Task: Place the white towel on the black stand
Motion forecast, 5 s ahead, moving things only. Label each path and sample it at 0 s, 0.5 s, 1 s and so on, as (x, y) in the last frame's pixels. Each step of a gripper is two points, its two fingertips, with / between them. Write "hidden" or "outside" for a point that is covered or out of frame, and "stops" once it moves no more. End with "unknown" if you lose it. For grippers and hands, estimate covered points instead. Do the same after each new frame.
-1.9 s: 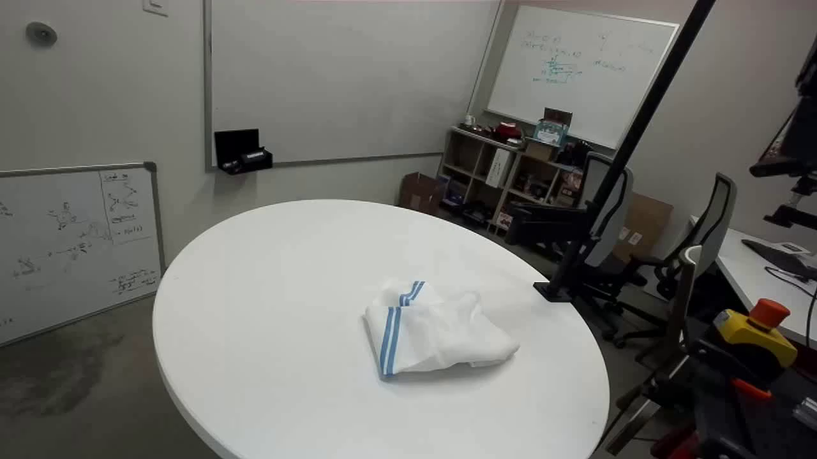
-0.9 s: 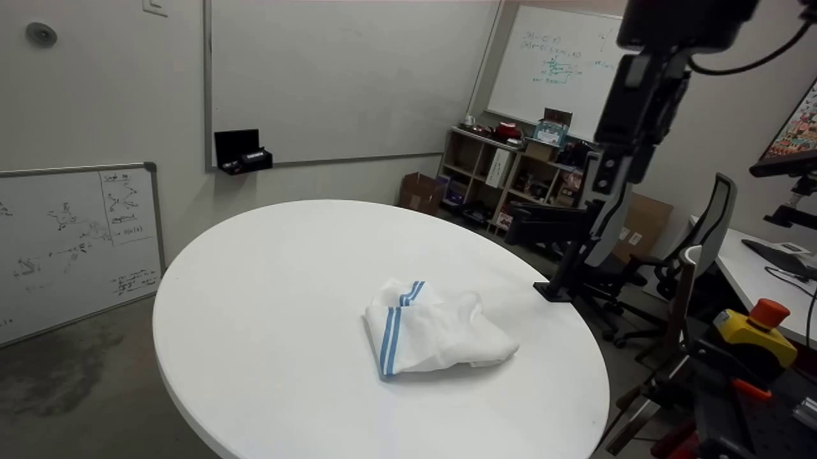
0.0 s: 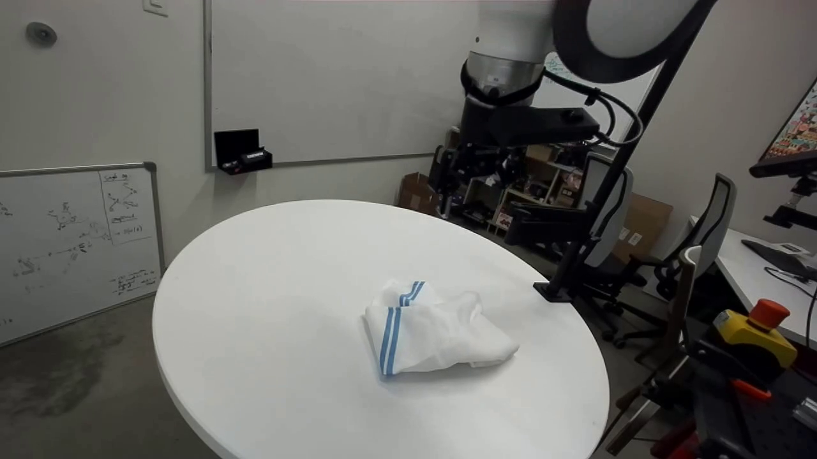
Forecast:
white towel with blue stripes: (435, 331) (435, 331) (435, 331) (435, 331) (435, 331) (436, 331) (436, 332) (436, 333) (440, 312) (487, 267) (543, 204)
gripper: (489, 207)/(443, 215) (461, 236)/(416, 244) (440, 262)/(396, 267) (425, 282)/(380, 286) (425, 301)/(382, 307) (416, 312)/(394, 316) (405, 310)/(404, 310) (417, 300)/(415, 300) (448, 270)/(446, 270) (506, 222)/(504, 221) (565, 143)/(563, 142)

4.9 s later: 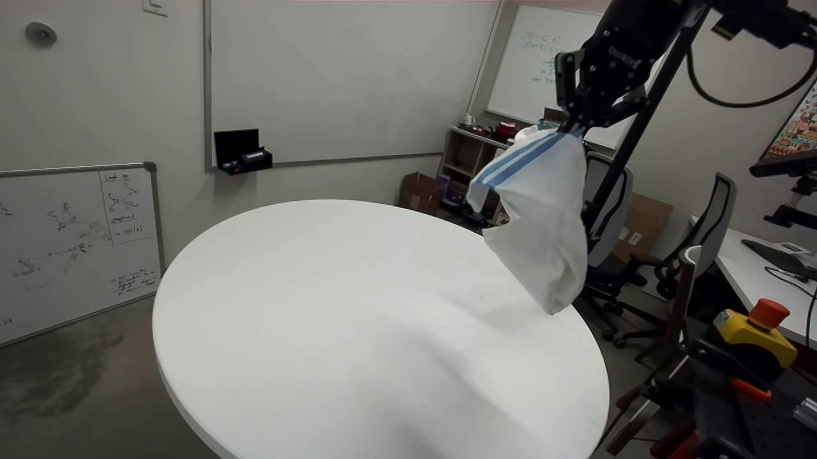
white towel with blue stripes: (537, 210) (579, 161) (605, 152) (614, 159) (606, 164) (577, 172) (559, 187) (553, 205) (547, 223) (544, 232) (544, 232)
gripper: (558, 153)/(556, 152) (604, 98)/(602, 97) (630, 97)/(628, 96) (649, 109)/(647, 108) (630, 120)/(628, 119) (595, 134)/(593, 133) (574, 152)/(572, 151) (564, 165)/(563, 165) (562, 173)/(556, 171) (569, 176)/(542, 169) (568, 171)/(528, 161)

